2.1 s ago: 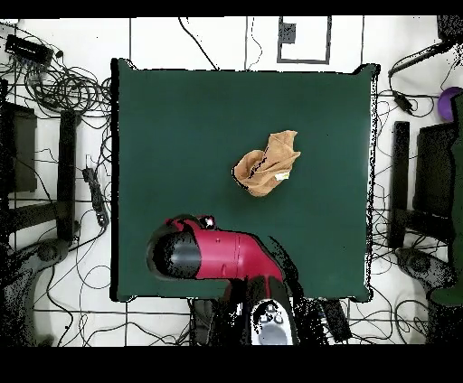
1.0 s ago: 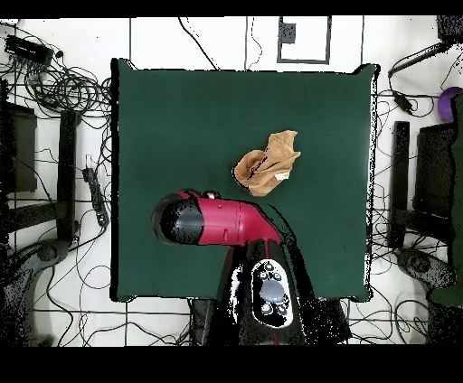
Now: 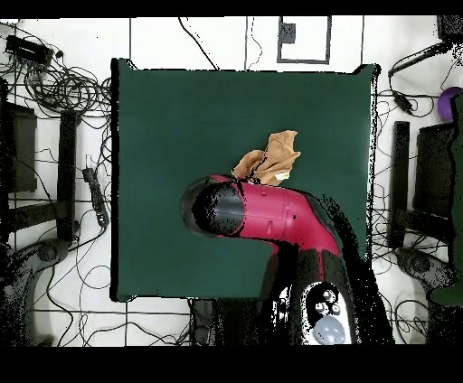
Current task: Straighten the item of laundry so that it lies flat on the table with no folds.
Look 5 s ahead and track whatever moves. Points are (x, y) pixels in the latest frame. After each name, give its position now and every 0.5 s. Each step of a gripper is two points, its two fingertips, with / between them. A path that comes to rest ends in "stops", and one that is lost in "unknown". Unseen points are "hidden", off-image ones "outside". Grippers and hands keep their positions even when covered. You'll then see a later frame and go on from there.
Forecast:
tan towel: (267, 165) (267, 165) (267, 165) (267, 166) (267, 168) (269, 170) (271, 178) (273, 189) stops
gripper: (227, 186)/(244, 185) (254, 184)/(271, 185) (251, 174)/(266, 173) (237, 180)/(251, 180) (236, 184)/(251, 183) (245, 188)/(256, 188) (253, 196)/(253, 196) (250, 213)/(250, 213) (245, 220)/(259, 221) stops

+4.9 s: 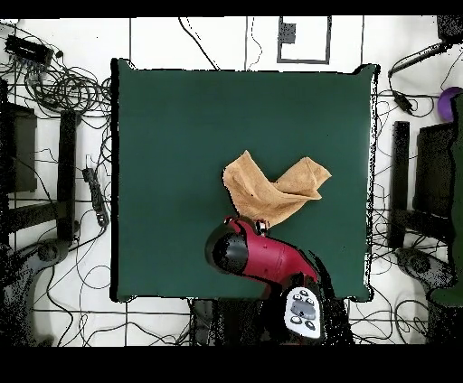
tan towel: (271, 191) (270, 191) (268, 193) (267, 193) (266, 194) (252, 208) (242, 215) (240, 219) (233, 226) (224, 233) (224, 233)
gripper: (246, 221)/(260, 222) (246, 221)/(260, 223) (241, 225)/(254, 227) (246, 225)/(246, 225) (244, 227)/(244, 227) (221, 238)/(221, 238) (211, 247)/(211, 247) (211, 250)/(211, 250) (198, 255)/(198, 255) (182, 259)/(187, 263) (185, 254)/(195, 263)

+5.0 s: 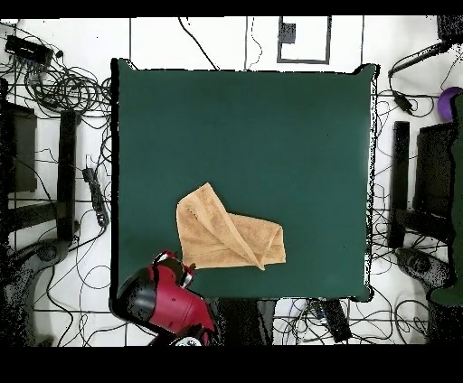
gripper: (184, 254)/(195, 263) (205, 254)/(216, 265) (214, 252)/(225, 263) (229, 249)/(239, 261) (248, 242)/(257, 254) (252, 232)/(262, 243) (239, 233)/(248, 242) (235, 237)/(244, 246) (235, 236)/(245, 245) (235, 233)/(248, 241) (257, 221)/(271, 228)

